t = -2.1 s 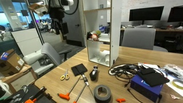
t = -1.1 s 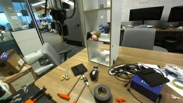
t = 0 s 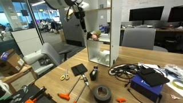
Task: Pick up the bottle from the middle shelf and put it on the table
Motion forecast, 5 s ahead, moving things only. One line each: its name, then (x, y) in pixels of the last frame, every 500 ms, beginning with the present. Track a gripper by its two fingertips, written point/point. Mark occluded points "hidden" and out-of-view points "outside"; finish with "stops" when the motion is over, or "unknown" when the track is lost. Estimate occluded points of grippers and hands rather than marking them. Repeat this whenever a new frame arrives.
spray bottle with yellow label: (95, 34) (95, 34) (95, 34) (95, 34) (95, 34) (95, 34) (97, 35) (99, 35) (102, 36) stops
red plush radish with green leaves: (94, 37) (94, 37) (94, 37) (94, 37) (94, 37) (95, 37) (97, 37) (99, 38) (102, 38) (103, 39) (103, 40)
gripper: (86, 32)/(85, 27) (95, 32)/(95, 27) (96, 35)/(97, 30) (95, 39)/(96, 34) (95, 40)/(96, 35) (95, 39)/(96, 37) (100, 38)/(100, 38) (109, 39)/(109, 39) (110, 40)/(110, 37) (109, 37)/(107, 34) (100, 34)/(98, 32)

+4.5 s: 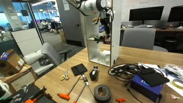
spray bottle with yellow label: (104, 36) (103, 36) (103, 36) (103, 36) (103, 36) (103, 36) (103, 36) (102, 36) (98, 35) (95, 33) (90, 36)
red plush radish with green leaves: (104, 39) (103, 40) (103, 40) (103, 40) (103, 40) (103, 40) (104, 41) (103, 43) (102, 53) (100, 62) (100, 65)
gripper: (109, 37)/(107, 34) (101, 34)/(99, 32) (97, 32)/(94, 31) (102, 33)/(95, 34) (104, 36)/(96, 37) (105, 38)/(97, 39) (104, 39)/(101, 40) (104, 39)/(101, 40) (102, 37)/(99, 37) (95, 34)/(92, 34) (89, 30)/(86, 31)

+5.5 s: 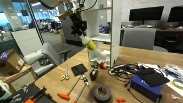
spray bottle with yellow label: (86, 40) (83, 55) (81, 68) (81, 77) (80, 83) (80, 88) (81, 91) (81, 92) stops
gripper: (85, 36)/(82, 37) (81, 51)/(78, 51) (80, 64)/(77, 63) (81, 73)/(78, 72) (80, 78)/(78, 76) (79, 83)/(77, 80) (80, 87)/(78, 84) (84, 88)/(78, 81) (88, 86)/(80, 78) (98, 72)/(89, 67) (95, 49)/(85, 47)

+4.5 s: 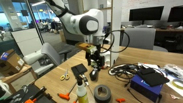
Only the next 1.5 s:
gripper: (99, 71)/(90, 66) (93, 47)/(84, 46) (72, 28)/(63, 31) (63, 28)/(55, 29)

